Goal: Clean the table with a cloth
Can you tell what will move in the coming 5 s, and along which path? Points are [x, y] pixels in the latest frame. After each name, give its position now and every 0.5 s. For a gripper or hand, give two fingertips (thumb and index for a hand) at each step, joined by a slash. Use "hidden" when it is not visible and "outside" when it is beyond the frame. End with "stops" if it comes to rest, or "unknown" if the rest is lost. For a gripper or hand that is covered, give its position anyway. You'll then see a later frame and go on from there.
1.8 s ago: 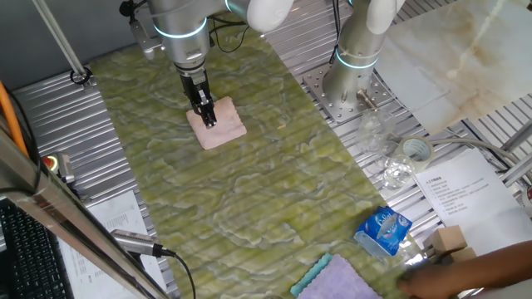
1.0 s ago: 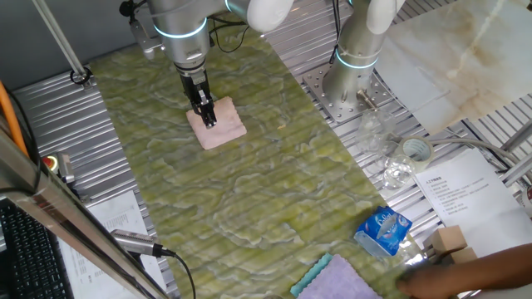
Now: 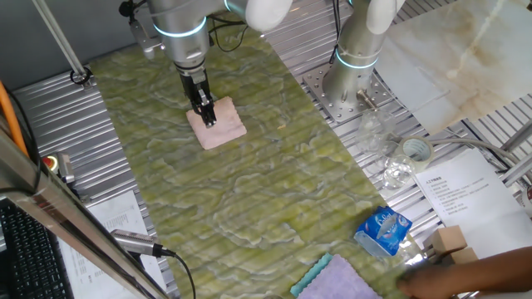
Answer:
pink cloth: [216, 123] [216, 123] [216, 123] [216, 123] [215, 122] [215, 114] [215, 105] [215, 98] [215, 105] [216, 112] [220, 119]
black two-finger gripper: [209, 125]/[212, 126] [204, 122]/[211, 119] [201, 120]/[209, 114] [205, 120]/[214, 112] [207, 118]/[215, 111] [206, 118]/[212, 113] [204, 119]/[209, 116] [202, 120]/[206, 118] [203, 117]/[207, 115] [206, 116]/[210, 114] [213, 116]/[217, 115]
human hand: [402, 291]/[397, 281] [376, 259]/[369, 247] [355, 233]/[347, 219] [246, 118]/[244, 110] [229, 110]/[233, 104] [225, 101]/[231, 97] [225, 93]/[231, 90] [225, 89]/[233, 87] [229, 99]/[236, 98] [231, 109]/[238, 109] [235, 115]/[241, 115]

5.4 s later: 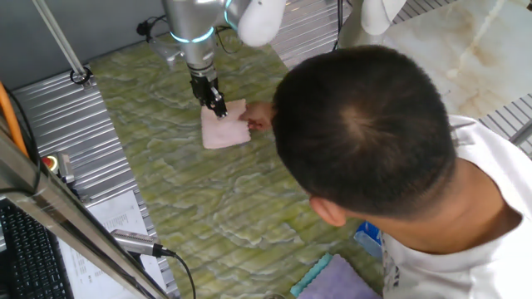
pink cloth: [225, 125] [232, 114] [230, 106] [229, 98] [233, 98] [236, 99] [237, 100] [238, 101] [238, 103] [238, 106] [238, 110]
black two-finger gripper: [220, 117]/[224, 115] [224, 123]/[229, 122] [229, 124]/[233, 122] [230, 116]/[234, 115] [235, 110]/[239, 108] [237, 111]/[240, 109] [235, 107]/[239, 105] [234, 105]/[238, 103] [233, 106]/[237, 104] [233, 110]/[238, 107] [233, 113]/[237, 111]
human hand: [239, 119]/[246, 119] [246, 108]/[252, 106] [244, 99]/[251, 98] [244, 91]/[250, 90] [248, 94]/[254, 94] [252, 97]/[258, 97] [252, 98]/[258, 99] [254, 101]/[258, 103] [278, 144]/[276, 134] [366, 265]/[370, 249] outside

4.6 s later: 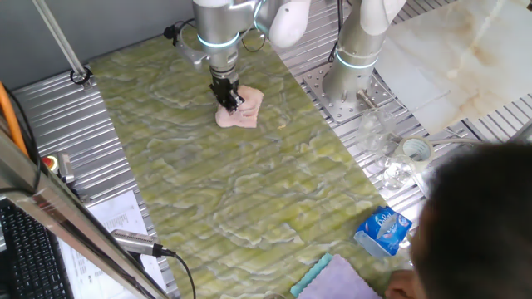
pink cloth: [239, 107] [238, 111] [237, 115] [236, 119] [234, 126] [233, 132] [232, 135] [231, 134] [234, 136] [236, 140] [238, 145]
black two-finger gripper: [234, 110]/[238, 108] [233, 114]/[237, 112] [231, 118]/[235, 116] [229, 122]/[233, 120] [226, 128]/[231, 126] [224, 134]/[228, 131] [223, 137]/[227, 134] [224, 137]/[228, 135] [226, 141]/[230, 138] [228, 144]/[232, 142] [229, 148]/[234, 146]

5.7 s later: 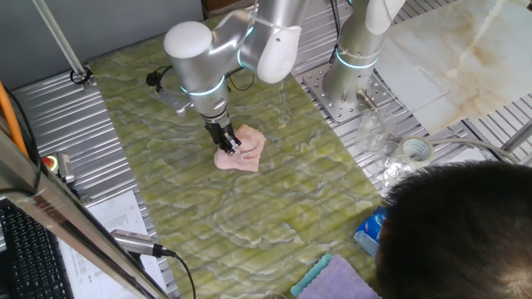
pink cloth: [240, 150] [241, 153] [242, 155] [244, 157] [244, 158] [245, 157] [246, 156] [253, 157] [258, 156] stops
black two-finger gripper: [232, 154]/[236, 151] [231, 157]/[235, 155] [233, 160]/[237, 157] [234, 163]/[238, 160] [234, 164]/[239, 161] [234, 164]/[238, 161] [234, 164]/[238, 161] [242, 165]/[246, 162] [247, 166]/[251, 164] stops

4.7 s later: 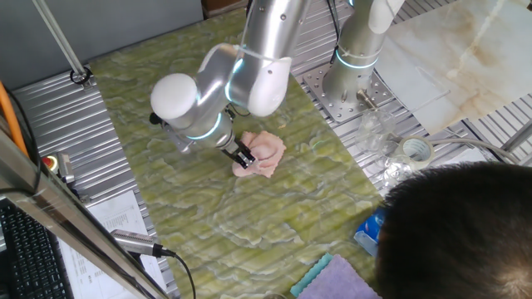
pink cloth: [259, 154] [259, 154] [259, 153] [258, 152] [256, 152] [258, 155] [261, 159] [262, 160] [266, 163] [272, 167] [277, 170]
black two-finger gripper: [247, 168]/[251, 165] [249, 164]/[254, 162] [253, 159]/[257, 157] [253, 158]/[258, 156] [254, 157]/[258, 154] [254, 160]/[258, 158] [256, 164]/[260, 162] [257, 166]/[261, 163] [262, 170]/[266, 168] [268, 175]/[272, 173] [275, 180]/[279, 178]

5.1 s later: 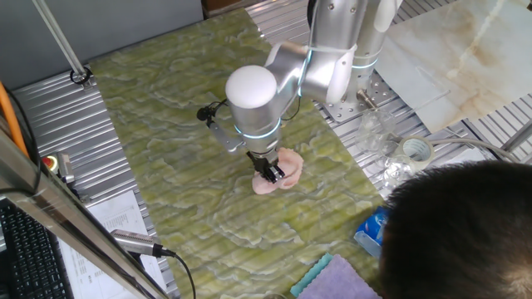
pink cloth: [278, 171] [272, 166] [264, 160] [261, 157] [262, 158] [263, 159] [268, 163] [274, 168] [277, 172] [269, 170] [263, 169]
black two-finger gripper: [276, 181]/[280, 179] [270, 174]/[274, 172] [262, 165]/[266, 163] [259, 163]/[263, 160] [260, 164]/[264, 161] [261, 165]/[265, 163] [265, 170]/[269, 167] [270, 175]/[274, 173] [273, 179]/[277, 176] [267, 176]/[271, 174] [262, 174]/[266, 172]

